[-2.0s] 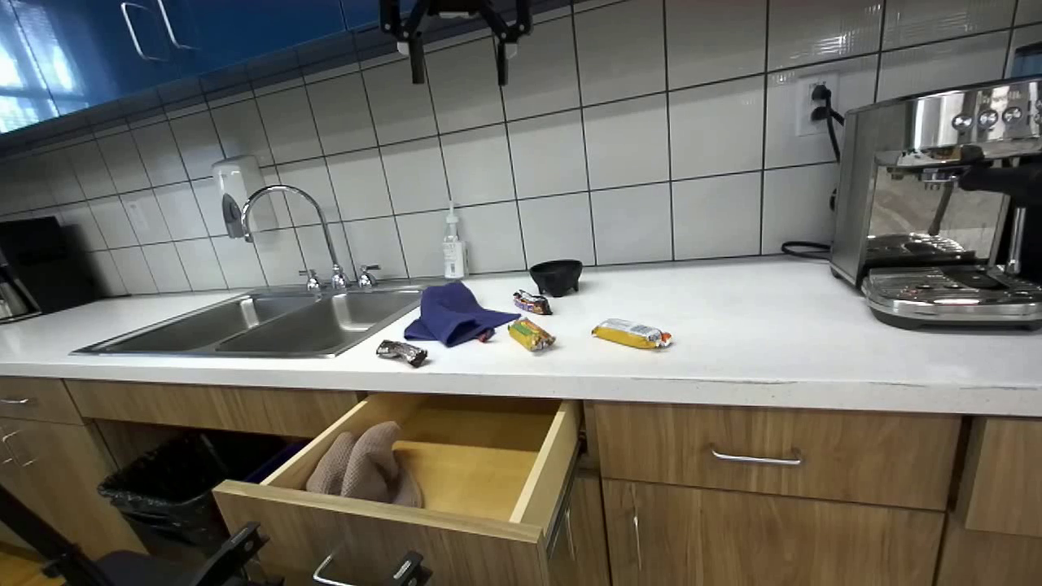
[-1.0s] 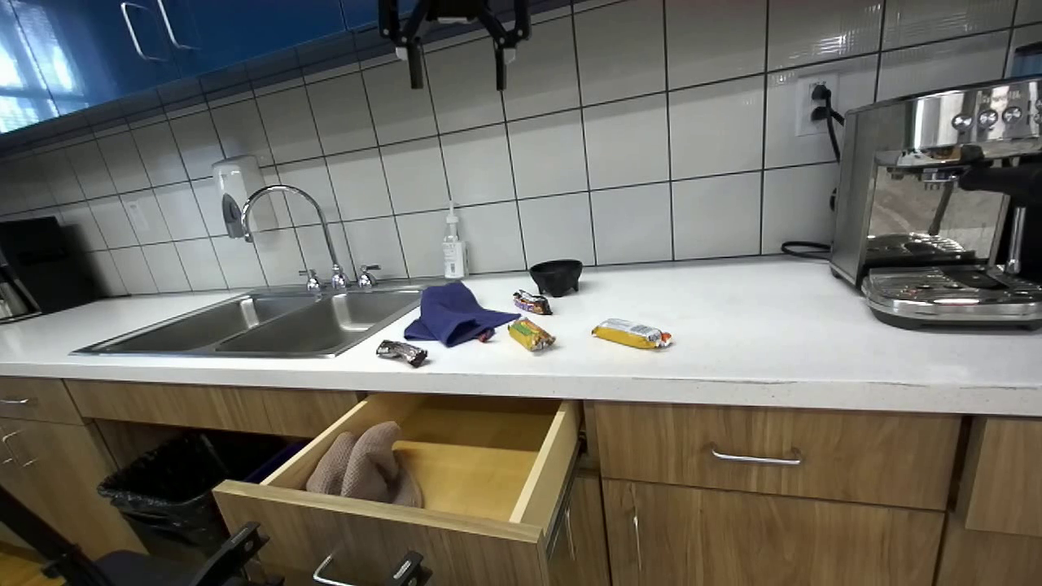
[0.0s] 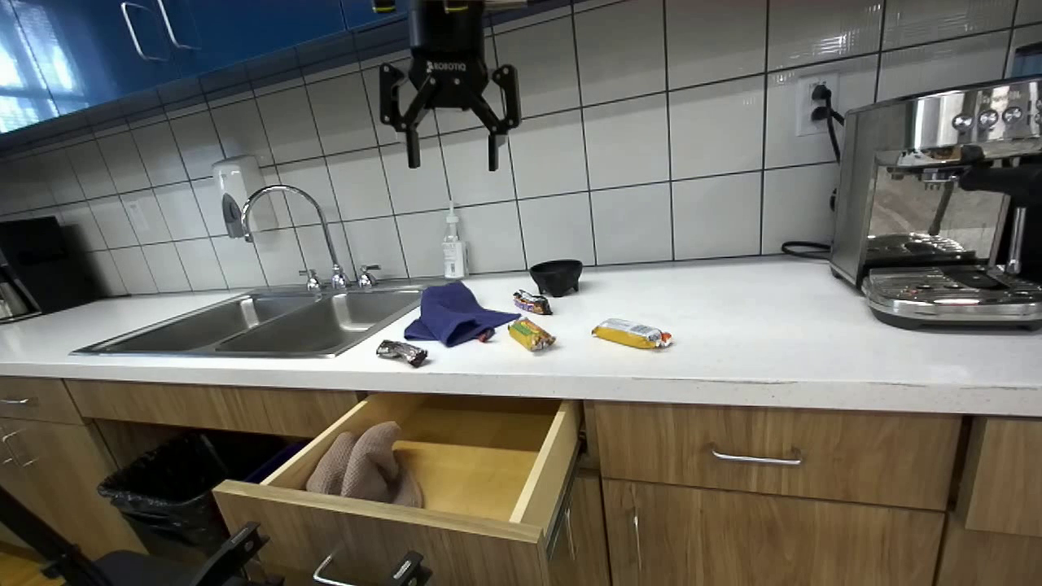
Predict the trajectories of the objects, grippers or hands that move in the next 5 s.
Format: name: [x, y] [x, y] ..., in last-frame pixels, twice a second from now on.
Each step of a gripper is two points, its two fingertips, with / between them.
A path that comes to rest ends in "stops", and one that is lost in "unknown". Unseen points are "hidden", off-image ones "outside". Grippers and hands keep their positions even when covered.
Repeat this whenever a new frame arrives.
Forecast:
gripper: [494, 170]/[420, 169] [527, 200]/[458, 200] [557, 219]/[490, 219] [581, 217]/[516, 220] [581, 217]/[517, 219] [597, 217]/[534, 223] [609, 234]/[547, 242] [631, 246]/[568, 258] [656, 261]/[595, 278] [654, 271]/[597, 290] [658, 279]/[606, 300]

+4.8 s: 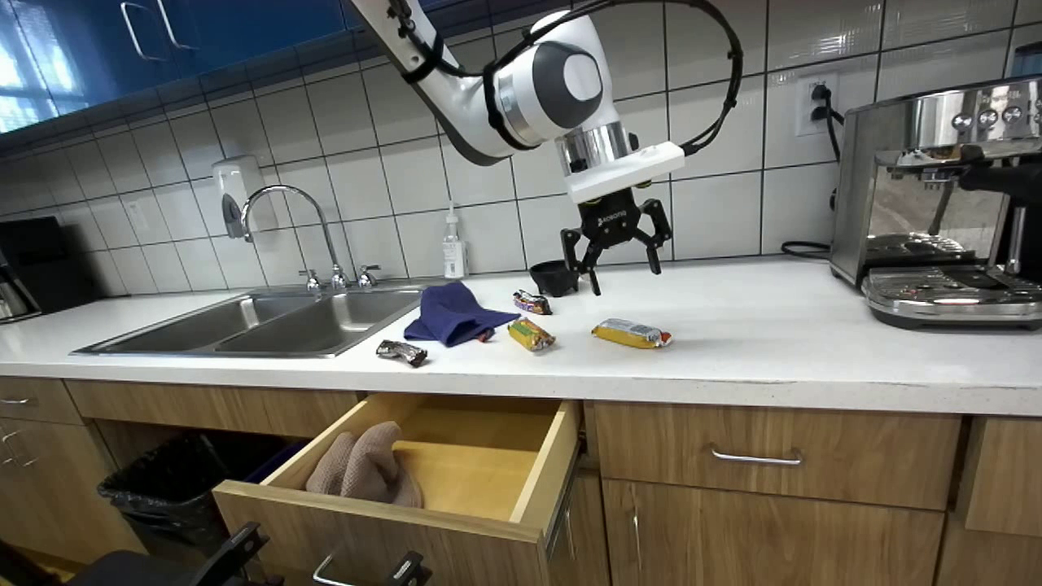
yellow snack bar: [632, 334] [632, 334] [632, 334] [632, 334] [632, 334] [632, 333] [633, 333] [635, 332] [635, 323] [618, 315] [589, 323]
gripper: [655, 275]/[601, 295] [662, 287]/[613, 309] [671, 298]/[626, 321] [670, 307]/[629, 331] [664, 314]/[624, 337] [655, 318]/[616, 340] [650, 326]/[620, 343] [646, 330]/[629, 340] [646, 321]/[629, 331] [632, 312]/[614, 321] [601, 320]/[582, 330]

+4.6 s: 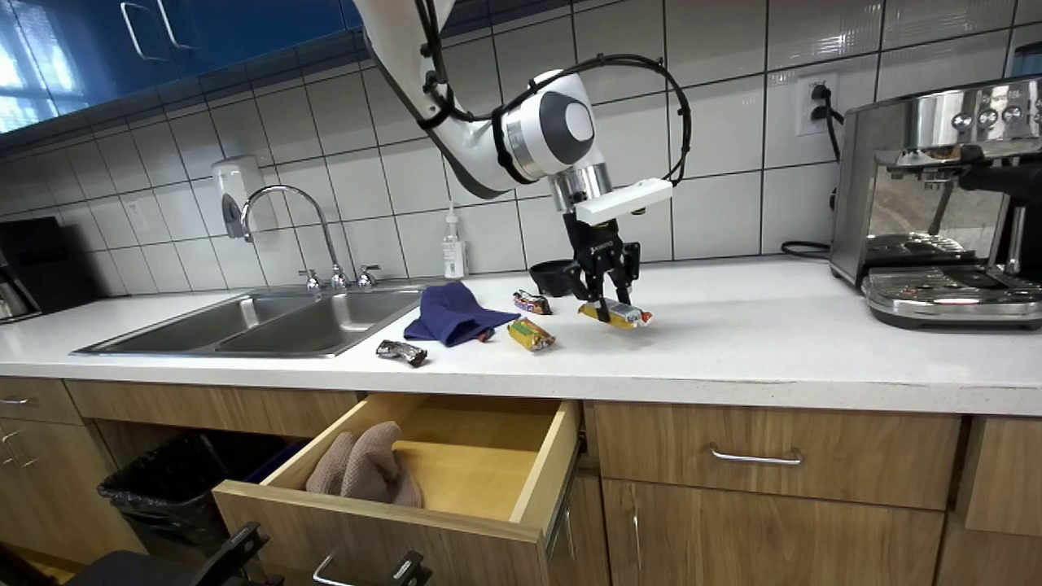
yellow snack bar: [614, 314] [583, 325] [560, 339] [538, 362] [513, 382] [491, 391] [476, 404] [478, 420] [485, 445] [493, 470] [498, 488]
gripper: [627, 312]/[608, 322] [595, 323]/[575, 333] [575, 335]/[553, 346] [556, 360]/[532, 373] [528, 379]/[502, 392] [504, 386]/[479, 400] [487, 400]/[462, 413] [488, 415]/[464, 429] [495, 425]/[472, 438] [506, 416]/[466, 438] [513, 400]/[462, 428]

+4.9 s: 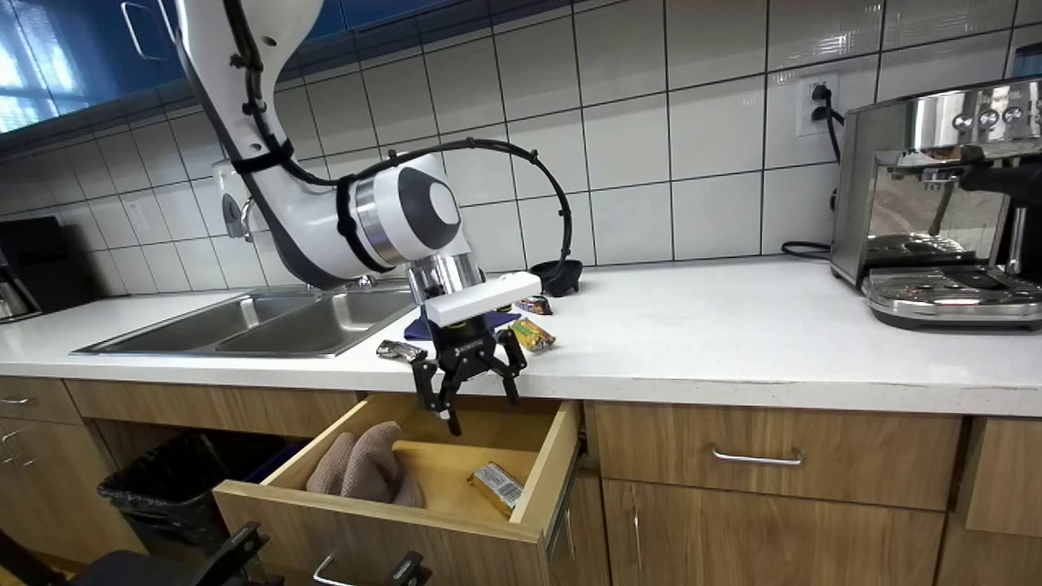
gripper: [512, 406]/[460, 434] [520, 374]/[468, 402] [524, 343]/[474, 370] [530, 309]/[483, 335] [542, 296]/[499, 321] [546, 302]/[506, 326] [551, 310]/[510, 332] [550, 316]/[508, 336] [541, 329]/[520, 337] [543, 329]/[523, 335] [539, 322]/[519, 328]

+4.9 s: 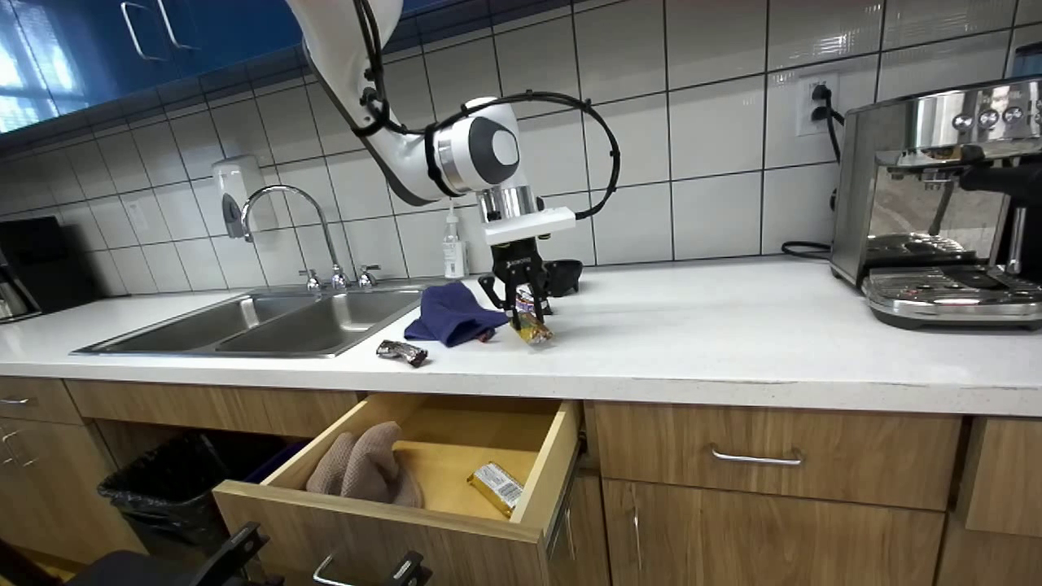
green and yellow granola bar: [532, 327] [522, 331] [511, 335] [495, 356] [476, 391] [478, 419] [485, 424] [489, 433] [492, 441] [484, 471] [474, 505]
gripper: [540, 324]/[520, 330] [534, 324]/[513, 330] [521, 330]/[500, 336] [506, 350]/[482, 357] [484, 386]/[456, 394] [488, 410]/[459, 421] [495, 412]/[467, 424] [497, 424]/[470, 436] [502, 433]/[475, 444] [514, 419]/[460, 443] [509, 392]/[449, 419]

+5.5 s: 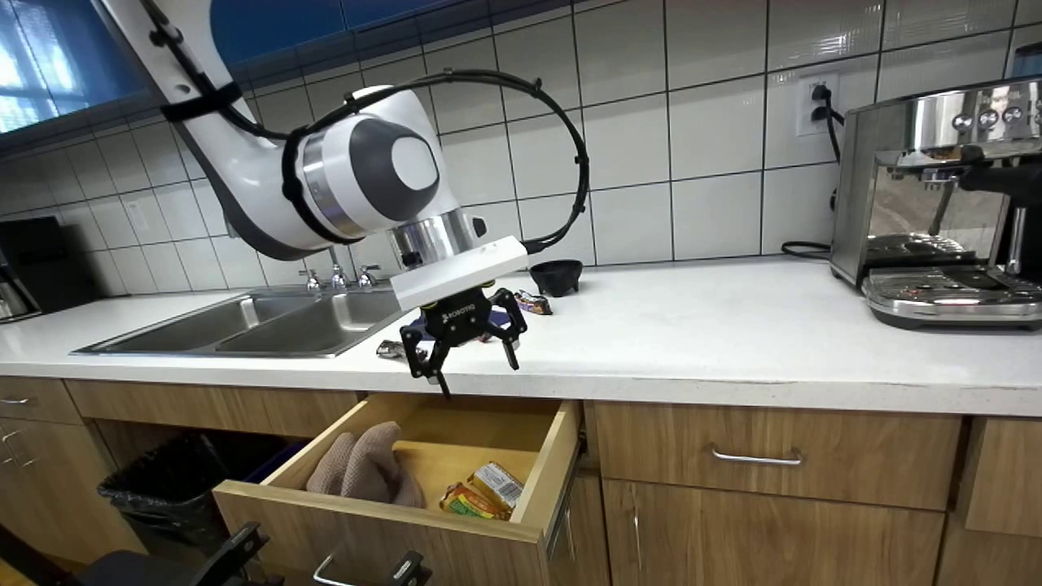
gripper: [510, 368]/[451, 397] [510, 369]/[450, 399] [505, 346]/[454, 376] [491, 336]/[451, 365] [466, 335]/[429, 363] [438, 337]/[403, 364] [426, 340]/[392, 366] [423, 342]/[392, 366] [417, 352]/[404, 361] [413, 349]/[408, 353] [407, 341]/[402, 345]

